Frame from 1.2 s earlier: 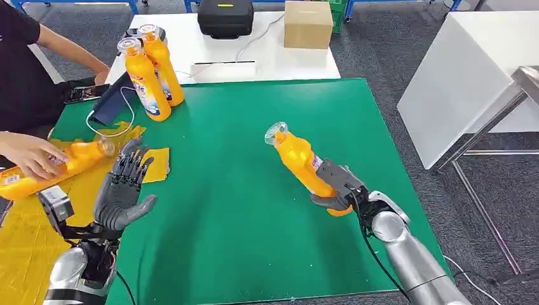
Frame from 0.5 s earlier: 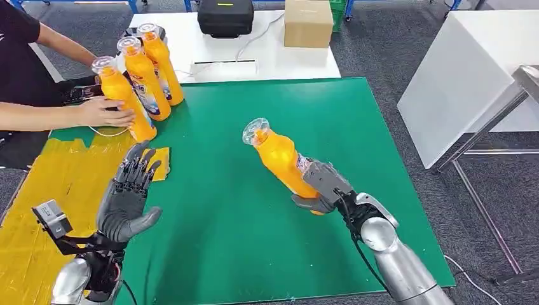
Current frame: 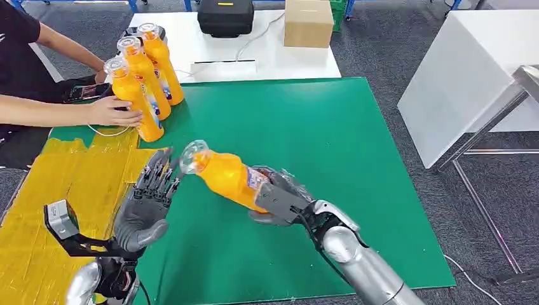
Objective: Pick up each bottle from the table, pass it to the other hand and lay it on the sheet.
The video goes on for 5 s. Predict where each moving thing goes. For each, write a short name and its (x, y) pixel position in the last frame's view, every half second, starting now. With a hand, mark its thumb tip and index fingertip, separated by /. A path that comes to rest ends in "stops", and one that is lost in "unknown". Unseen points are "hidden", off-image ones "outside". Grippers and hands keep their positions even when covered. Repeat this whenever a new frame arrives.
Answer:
orange juice bottle: (233, 180) (189, 196) (182, 199) (175, 201) (168, 203) (170, 204) (177, 204) (152, 215) (122, 226) (118, 223) (120, 218)
left robot hand: (165, 223)/(179, 179) (174, 239)/(182, 161) (178, 237)/(182, 165) (182, 234)/(182, 168) (187, 232)/(182, 172) (189, 235)/(187, 174) (195, 228)/(187, 183) (176, 226)/(169, 193) (149, 234)/(151, 197) (140, 233)/(146, 194) (139, 229)/(147, 193)
right robot hand: (250, 215)/(253, 168) (219, 227)/(211, 176) (209, 233)/(202, 178) (198, 239)/(193, 181) (188, 244)/(184, 183) (190, 247)/(183, 179) (205, 239)/(204, 172) (257, 226)/(257, 164) (295, 218)/(286, 162) stops
human hand on the left: (132, 104)/(142, 114) (129, 104)/(136, 115) (130, 103)/(140, 115) (131, 103)/(144, 114) (132, 103)/(147, 113) (81, 110)/(84, 118) outside outside outside outside outside

